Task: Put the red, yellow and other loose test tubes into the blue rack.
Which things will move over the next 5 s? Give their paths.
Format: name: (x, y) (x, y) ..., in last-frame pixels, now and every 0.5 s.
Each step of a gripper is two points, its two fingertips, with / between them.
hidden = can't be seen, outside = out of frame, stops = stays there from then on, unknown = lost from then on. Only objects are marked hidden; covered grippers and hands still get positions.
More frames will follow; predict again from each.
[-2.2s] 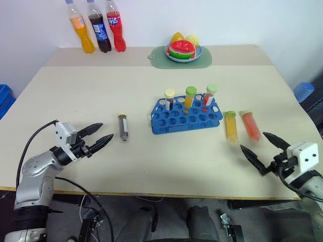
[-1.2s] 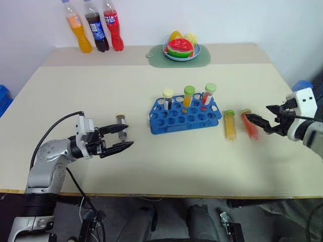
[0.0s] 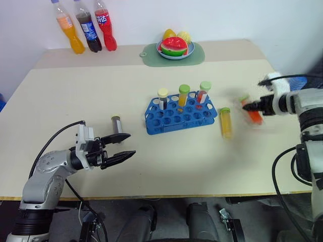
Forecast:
red test tube with green cap: (251, 110) (240, 94) (217, 98) (207, 100) (207, 104) (207, 107) (206, 109) (209, 110) (207, 109) (204, 108) (204, 108)
yellow test tube with green cap: (226, 123) hidden hidden hidden hidden (224, 123) (224, 123) (238, 125) (224, 123) (198, 114) (181, 103)
left gripper: (131, 135)/(136, 151) (132, 133)/(138, 149) (134, 130)/(140, 146) (136, 130)/(141, 146) (139, 133)/(144, 149) (142, 135)/(147, 151) (144, 138)/(148, 156) (146, 138)/(150, 156) (145, 135)/(149, 153) (140, 132)/(145, 149) (133, 131)/(140, 146)
right gripper: (242, 107)/(245, 105) (232, 91)/(239, 89) (211, 92)/(222, 91) (204, 95)/(217, 94) (210, 102)/(226, 100) (217, 109)/(235, 106) (217, 115)/(230, 113) (228, 121)/(235, 117) (213, 120)/(222, 113) (189, 108)/(200, 103) (174, 93)/(186, 92)

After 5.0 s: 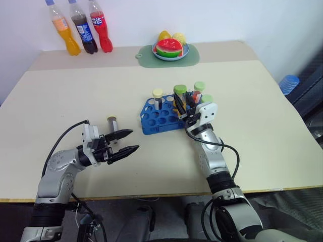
red test tube with green cap: (204, 108) (202, 108) (203, 108) (206, 109) (207, 109) (207, 109) (209, 109) (211, 109) (213, 107) stops
yellow test tube with green cap: (181, 103) (183, 108) (182, 111) (185, 112) (186, 112) (187, 112) (189, 112) (190, 112) (192, 109) stops
dark test tube with cream cap: (113, 130) (112, 130) (113, 130) (116, 129) (115, 129) (125, 106) (151, 101) (168, 110) (173, 107) (176, 102) (176, 102)
blue test tube rack: (176, 113) (175, 113) (175, 113) (177, 113) (179, 113) (180, 113) (181, 113) (182, 112) (185, 110) stops
left gripper: (133, 131)/(140, 146) (124, 120)/(134, 131) (110, 111)/(122, 114) (110, 119)/(119, 119) (108, 121)/(118, 121) (120, 98)/(131, 100) (148, 93)/(160, 97) (165, 103)/(175, 108) (170, 101)/(180, 106) (172, 97)/(183, 101) (173, 96)/(183, 100)
right gripper: (174, 93)/(186, 92) (172, 110)/(190, 102) (177, 139)/(192, 117) (184, 155)/(192, 128) (185, 156)/(191, 128) (185, 155)/(193, 128) (190, 156)/(198, 129) (194, 155)/(203, 129) (196, 154)/(206, 128) stops

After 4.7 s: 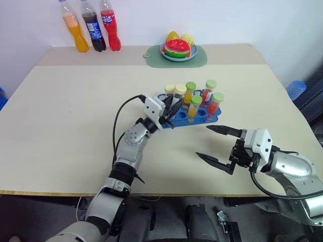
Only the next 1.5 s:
dark test tube with cream cap: (177, 101) (176, 102) (176, 104) (173, 111)
left gripper: (173, 96)/(184, 99) (173, 96)/(183, 100) (173, 98)/(183, 103) (169, 102)/(187, 115)

